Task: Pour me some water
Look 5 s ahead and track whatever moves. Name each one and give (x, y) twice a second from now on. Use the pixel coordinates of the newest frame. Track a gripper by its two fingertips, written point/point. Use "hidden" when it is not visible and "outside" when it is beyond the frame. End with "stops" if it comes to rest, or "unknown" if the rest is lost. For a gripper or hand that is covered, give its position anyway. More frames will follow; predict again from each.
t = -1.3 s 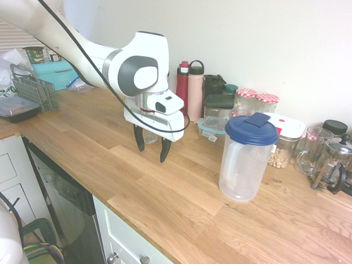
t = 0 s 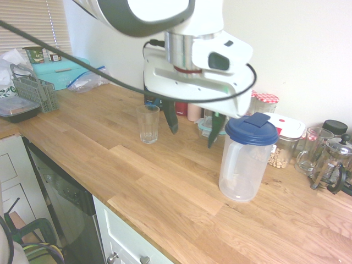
clear plastic pitcher with blue lid: (247, 157) (247, 157) (247, 157) (247, 155) (247, 153) (241, 148) (216, 135) (188, 124) (175, 118) (177, 112) (174, 109)
gripper: (209, 141)/(177, 128) (235, 158)/(203, 145) (249, 167)/(219, 153) (251, 162)/(225, 151) (250, 162)/(224, 151) (236, 157)/(233, 156) (226, 123)/(224, 122) (187, 113)/(184, 113) (173, 94)/(171, 94) (179, 88)/(177, 88) (179, 85)/(178, 86)

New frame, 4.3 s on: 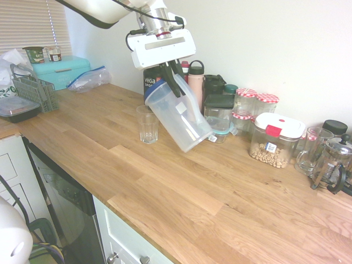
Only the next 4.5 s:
clear plastic pitcher with blue lid: (178, 113) (175, 110) (172, 107) (166, 91) (180, 85) (207, 103) (238, 128) (246, 139) (241, 141) (241, 146)
gripper: (182, 91)/(180, 91) (178, 84)/(176, 84) (177, 85)/(176, 86) (172, 70)/(170, 71) (185, 71)/(182, 71) (225, 105)/(222, 104) (237, 142)/(235, 141) (231, 140)/(229, 139) (230, 143)/(228, 142) (234, 147)/(224, 143)

